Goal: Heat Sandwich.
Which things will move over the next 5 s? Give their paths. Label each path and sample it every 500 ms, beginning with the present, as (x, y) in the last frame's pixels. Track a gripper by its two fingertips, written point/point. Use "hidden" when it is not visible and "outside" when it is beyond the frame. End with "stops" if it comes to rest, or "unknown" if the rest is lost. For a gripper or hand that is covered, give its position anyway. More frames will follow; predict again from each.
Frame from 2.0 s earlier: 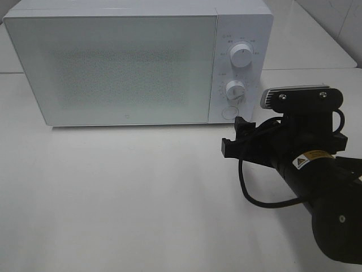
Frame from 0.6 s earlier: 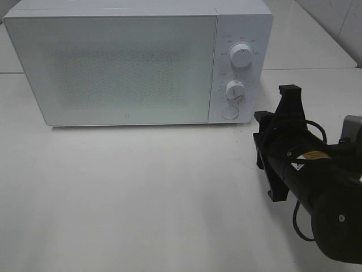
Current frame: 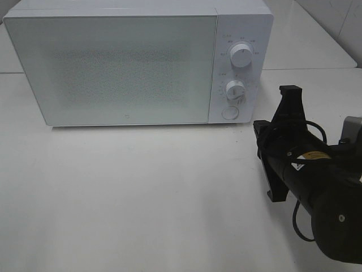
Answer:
white microwave door: (118, 70) (118, 70) (118, 70) (118, 70) (118, 70) (118, 70) (117, 74) (107, 87) (81, 111) (55, 135) (55, 135)
right gripper: (256, 122)/(259, 148) (246, 121)/(248, 138) (237, 119)/(238, 128) (233, 117)/(233, 122) (232, 115)/(232, 120) (231, 113)/(231, 118) (230, 112)/(230, 116) (229, 111)/(229, 116) (230, 111)/(230, 115) (230, 110)/(230, 115) (237, 114)/(237, 119)

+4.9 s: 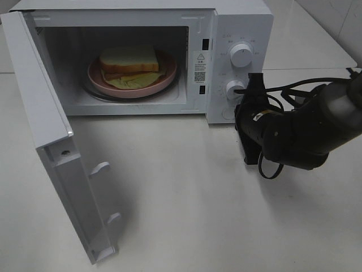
right gripper: (239, 111)/(239, 116) (230, 126)/(231, 130) (230, 151)/(232, 154) (251, 193)/(254, 196) (263, 213)/(266, 215) (261, 197)/(264, 200) (260, 182)/(263, 186) (246, 164)/(248, 168) (224, 144)/(226, 148) (203, 124)/(204, 129) (173, 103)/(174, 115)

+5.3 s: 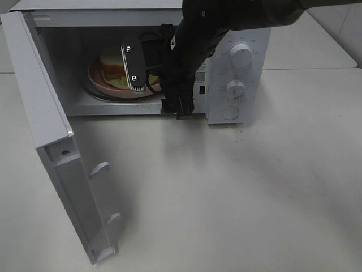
pink plate with sandwich: (132, 73) (132, 73) (134, 72) (135, 71) (136, 72) (137, 75) (137, 80) (133, 83) (138, 92) (156, 102) (179, 109)
right gripper: (162, 91)/(162, 111) (148, 79)/(148, 108) (149, 81)/(149, 101) (151, 82)/(151, 95) (152, 85)/(152, 92) (154, 89)/(154, 95) (157, 94)/(157, 100) (158, 96)/(158, 103) (165, 106)/(165, 112) (188, 117)/(188, 124) (215, 127)/(214, 135)

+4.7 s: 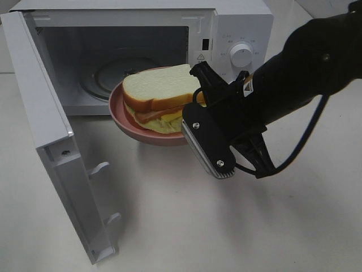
pink plate with sandwich: (165, 106) (189, 110) (221, 122) (262, 128) (306, 123) (354, 118) (361, 110) hidden hidden hidden (361, 163)
right gripper: (200, 121)/(200, 128) (226, 132)/(224, 140) (256, 156)/(260, 167) (290, 165)/(296, 177) (329, 156)/(332, 166) (361, 146)/(361, 156) outside outside outside (355, 152)/(350, 164) (345, 163)/(339, 173)

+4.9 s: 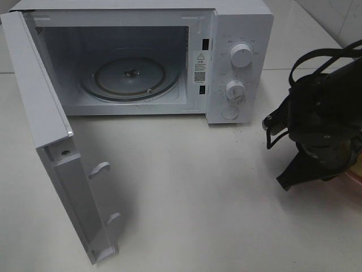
right gripper: (346, 162)/(340, 172) (338, 168)/(331, 178) (339, 168)/(325, 184) (337, 163)/(321, 180) (335, 159)/(317, 175) (352, 153)/(327, 151) (357, 139)/(361, 142) outside outside outside outside

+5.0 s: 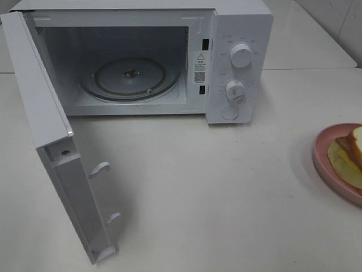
white microwave door: (55, 135) (55, 135) (55, 135) (55, 135) (55, 135) (55, 135) (55, 135) (55, 135) (84, 117) (108, 94) (116, 78)
left gripper: outside outside outside outside outside outside outside (3, 96)/(0, 92) (46, 104)/(42, 100) (86, 96)/(81, 91) (128, 86)/(123, 82)

